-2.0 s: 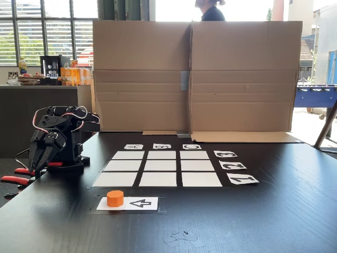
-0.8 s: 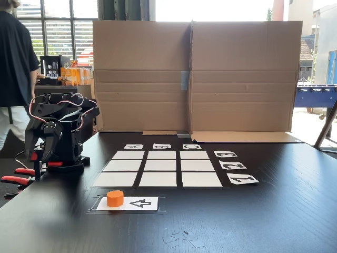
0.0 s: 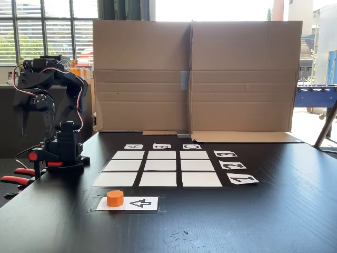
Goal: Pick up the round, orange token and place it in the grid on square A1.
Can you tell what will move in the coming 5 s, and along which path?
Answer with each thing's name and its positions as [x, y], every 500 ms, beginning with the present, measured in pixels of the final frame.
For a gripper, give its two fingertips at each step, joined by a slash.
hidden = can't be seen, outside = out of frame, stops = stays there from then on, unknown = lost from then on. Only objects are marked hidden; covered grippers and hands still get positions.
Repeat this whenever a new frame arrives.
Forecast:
black robot gripper: [24, 137]/[48, 141] [43, 144]/[75, 142] [63, 166]/[98, 158] [81, 181]/[116, 172] [92, 188]/[128, 178] [97, 197]/[132, 186] [99, 204]/[134, 193] [102, 205]/[136, 194] [104, 204]/[138, 196] [105, 204]/[135, 199] [105, 205]/[125, 202]

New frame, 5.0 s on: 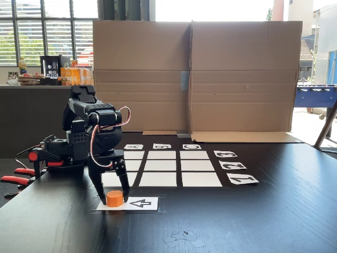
orange token: [115, 199] [113, 188] [109, 163] [103, 140] [99, 125] [99, 148] [105, 161] [110, 168] [112, 172] [113, 174] [113, 175]
black robot gripper: [105, 205]/[125, 202] [104, 195]/[123, 192] [100, 170]/[120, 167] [94, 146]/[114, 143] [90, 131]/[109, 128] [92, 153]/[108, 150] [98, 166]/[113, 163] [103, 174]/[118, 169] [105, 177]/[120, 173] [106, 179]/[120, 175] [106, 180]/[125, 175]

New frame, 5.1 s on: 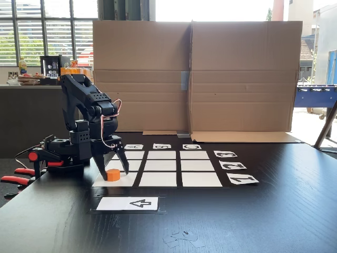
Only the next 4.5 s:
black robot gripper: [106, 180]/[127, 174] [104, 180]/[133, 170] [89, 145]/[124, 133] [50, 95]/[83, 86] [30, 93]/[59, 86] [29, 124]/[51, 120] [35, 160]/[45, 160] [31, 169]/[39, 169] [30, 172]/[33, 172] [30, 172]/[33, 172]

